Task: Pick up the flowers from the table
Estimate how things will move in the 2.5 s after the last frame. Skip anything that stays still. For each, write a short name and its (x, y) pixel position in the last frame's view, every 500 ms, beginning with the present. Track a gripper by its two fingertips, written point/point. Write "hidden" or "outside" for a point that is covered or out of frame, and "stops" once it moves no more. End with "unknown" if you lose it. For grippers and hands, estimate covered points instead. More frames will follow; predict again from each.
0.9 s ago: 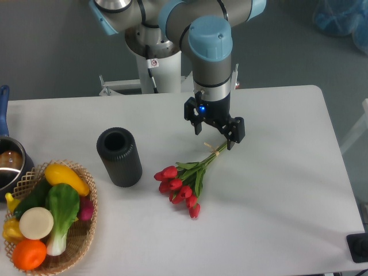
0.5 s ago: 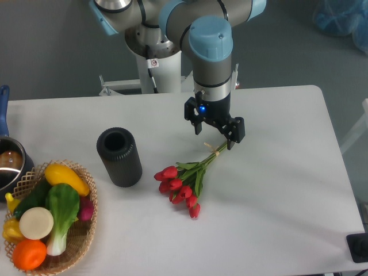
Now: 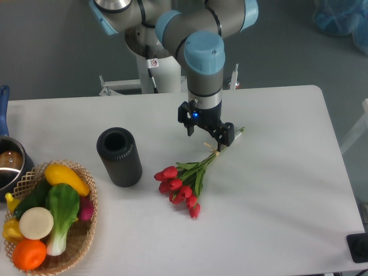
bunch of red tulips: (191, 175) (191, 175) (191, 175) (191, 175) (196, 172) (202, 168)
gripper: (219, 148)/(192, 133) (212, 162)/(187, 146) (207, 174)/(183, 158) (199, 177)/(190, 171) (195, 173)/(195, 173) (212, 162)/(212, 162)

